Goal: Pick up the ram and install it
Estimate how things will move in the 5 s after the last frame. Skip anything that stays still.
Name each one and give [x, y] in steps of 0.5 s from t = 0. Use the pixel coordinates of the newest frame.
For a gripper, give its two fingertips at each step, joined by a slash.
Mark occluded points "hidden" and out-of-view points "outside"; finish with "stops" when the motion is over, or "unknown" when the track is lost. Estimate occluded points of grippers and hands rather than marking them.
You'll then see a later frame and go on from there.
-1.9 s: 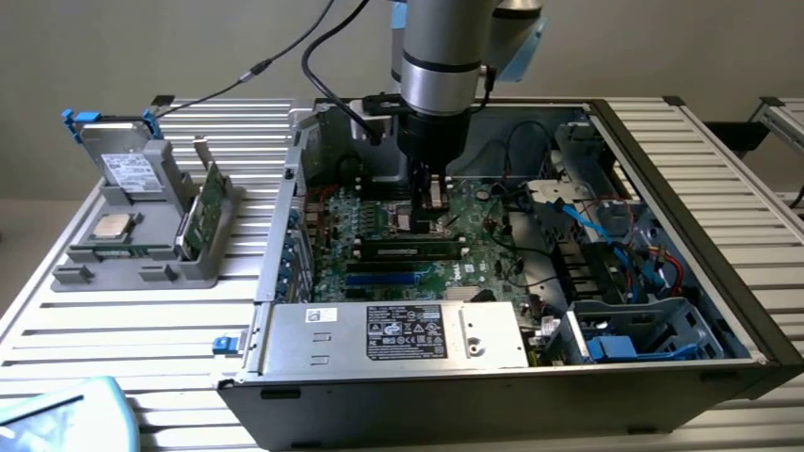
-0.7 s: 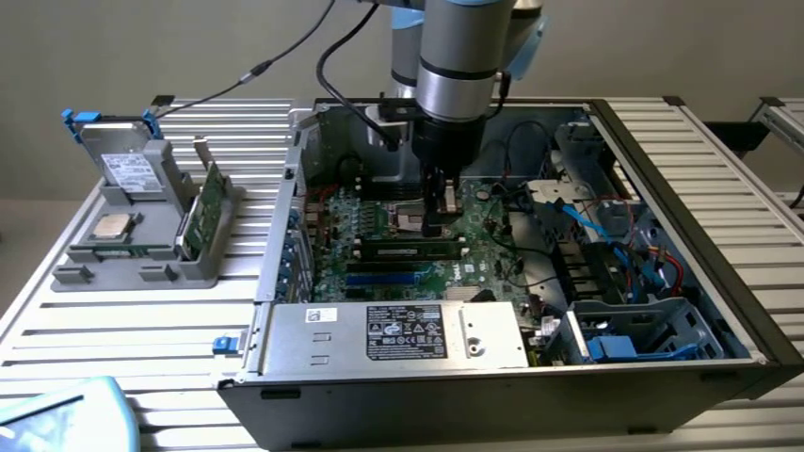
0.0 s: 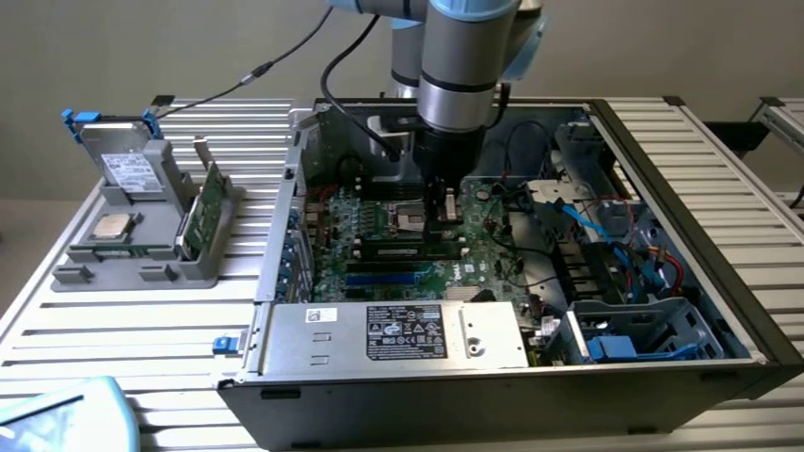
gripper: [431, 238]/[431, 239] [433, 241]/[433, 241] [433, 242]/[433, 242] [432, 241]/[432, 241] [425, 240]/[425, 240] [415, 240]/[416, 240] stops

